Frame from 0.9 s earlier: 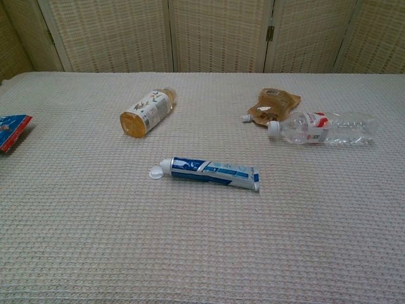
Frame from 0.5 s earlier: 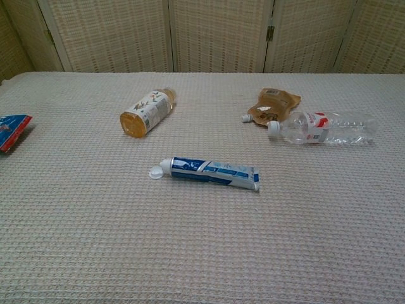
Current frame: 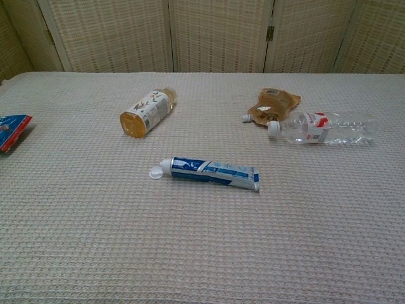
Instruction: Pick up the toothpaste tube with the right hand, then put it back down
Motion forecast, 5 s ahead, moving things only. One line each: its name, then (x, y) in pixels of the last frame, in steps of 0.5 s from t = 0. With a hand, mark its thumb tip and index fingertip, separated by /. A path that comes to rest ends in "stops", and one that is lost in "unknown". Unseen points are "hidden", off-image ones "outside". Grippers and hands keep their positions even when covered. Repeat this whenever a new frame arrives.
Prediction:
blue and white toothpaste tube: (208, 173) (208, 173) (208, 173) (208, 173) (207, 173) (202, 173) (193, 163) (178, 151) (152, 142) (135, 145) (134, 156)
left robot hand: outside outside outside outside outside outside outside outside (32, 128)/(60, 24) (60, 129)/(89, 19) (64, 125)/(94, 11)
right robot hand: outside (343, 174)/(299, 105) (245, 184)/(217, 137) (218, 185)/(200, 151) (208, 183)/(197, 160) (200, 178)/(193, 160) (193, 167)/(186, 147) (179, 156)/(173, 133) (157, 149)/(151, 123) (139, 153)/(135, 125) (137, 164)/(133, 136)

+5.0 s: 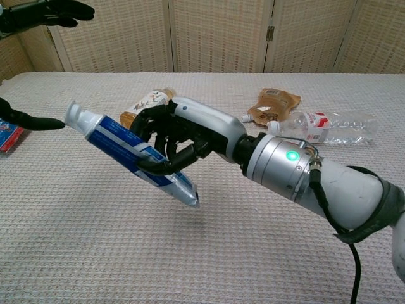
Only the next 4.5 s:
blue and white toothpaste tube: (134, 156) (133, 149) (109, 140) (95, 137) (88, 138) (103, 142) (154, 163) (190, 182) (196, 186) (196, 186)
left robot hand: (64, 125)/(94, 11) (53, 118)/(82, 7) (22, 0)/(97, 3) (51, 19)/(117, 29) (70, 36)/(131, 50) (60, 35)/(123, 51) (25, 30)/(86, 40) (3, 37)/(58, 42) (0, 53)/(36, 45) outside
right robot hand: (137, 164)/(133, 136) (138, 156)/(134, 129) (115, 151)/(113, 123) (97, 146)/(97, 118) (86, 143)/(85, 116) (98, 146)/(96, 121) (149, 166)/(143, 145) (193, 181)/(174, 155) (241, 134)/(208, 107) (349, 84)/(325, 60)

